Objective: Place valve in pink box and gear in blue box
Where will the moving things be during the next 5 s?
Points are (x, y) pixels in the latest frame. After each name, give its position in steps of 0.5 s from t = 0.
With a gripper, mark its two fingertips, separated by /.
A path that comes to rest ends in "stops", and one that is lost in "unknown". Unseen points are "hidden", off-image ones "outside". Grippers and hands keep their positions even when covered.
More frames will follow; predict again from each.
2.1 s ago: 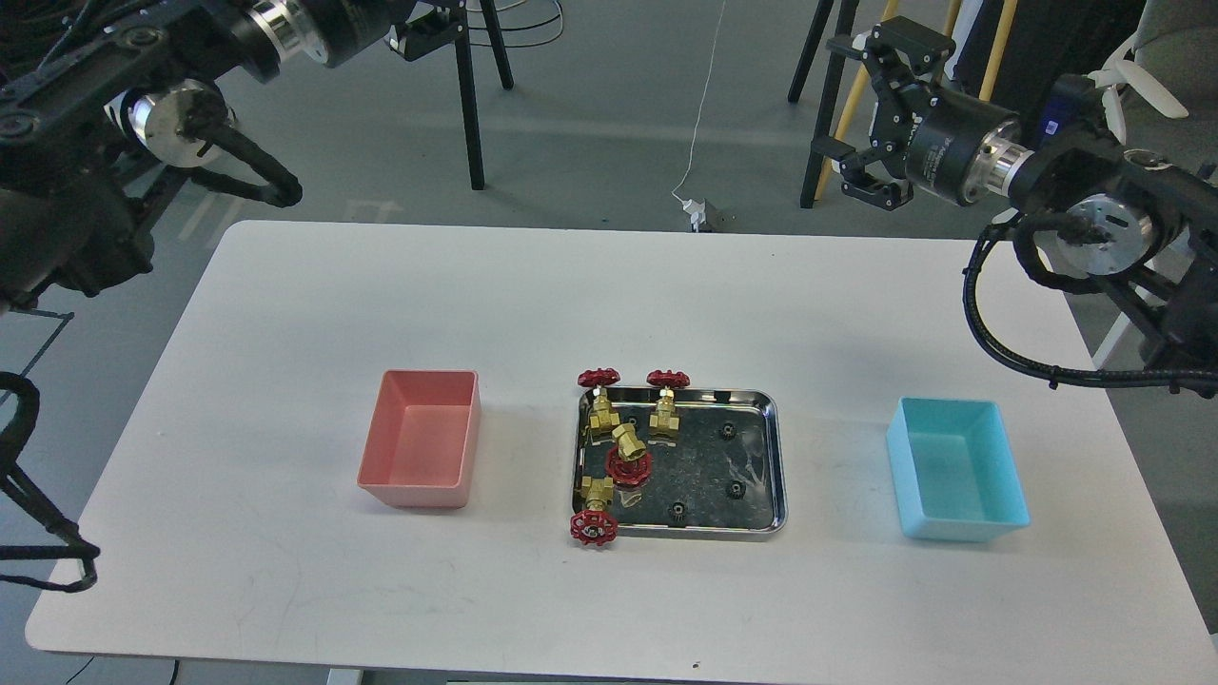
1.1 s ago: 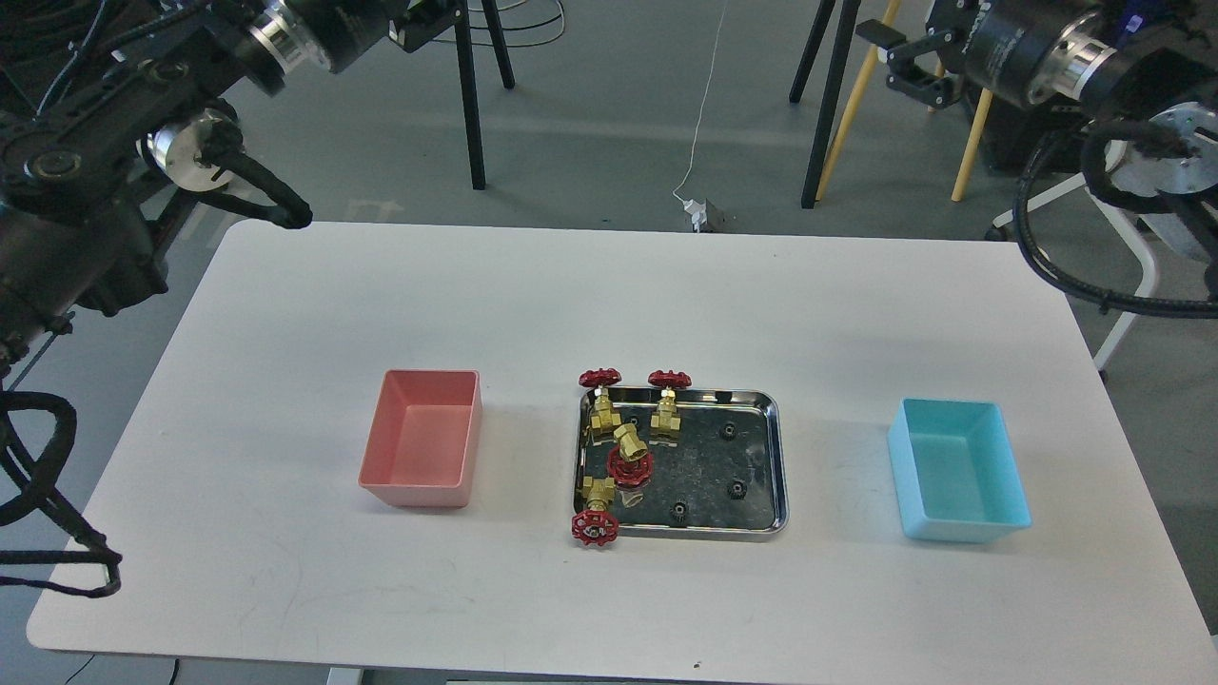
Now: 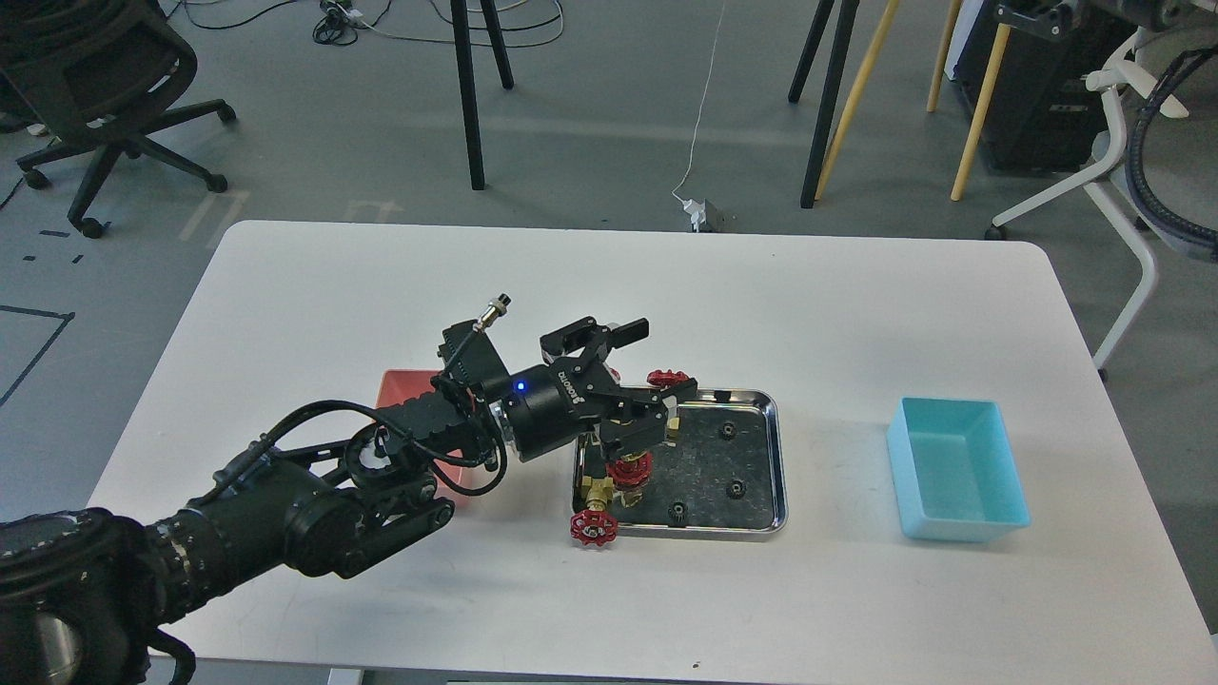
brass valve with red handwheel: (628, 455) (628, 455) (628, 453) (629, 448) (636, 425) (535, 353) (437, 391) (422, 430) (436, 447) stops
robot's left gripper: (683, 389)/(637, 337) (667, 465)/(626, 410) (640, 446)/(606, 406) (629, 444)/(625, 438) (642, 423)/(637, 418) (518, 328)/(512, 323) (427, 397)/(421, 392) (429, 426)/(390, 399) (411, 280)/(363, 265) outside outside
robot's right gripper: outside outside outside outside outside outside outside outside outside (796, 85)/(843, 135) (714, 424)/(772, 395)

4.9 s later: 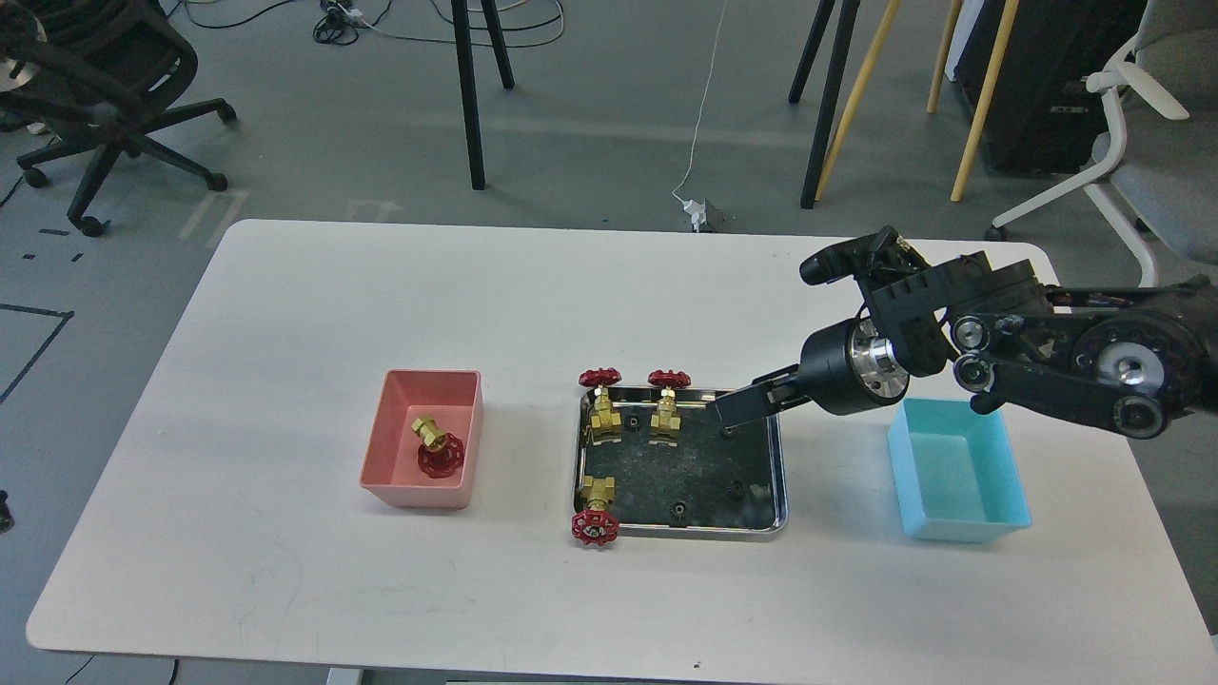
small black gear: (735, 489) (735, 489) hidden hidden hidden hidden (708, 514) (763, 390) (846, 422) (926, 470) (914, 462)
robot's right gripper: (709, 413)/(768, 387) (721, 484)/(769, 441) (691, 494)/(736, 452) (706, 500)/(741, 463) (712, 497)/(739, 468) (712, 501)/(730, 480) (712, 491)/(717, 485) (766, 367)/(772, 364) (942, 418)/(950, 416) (910, 431)/(964, 421) (878, 129)/(917, 166)

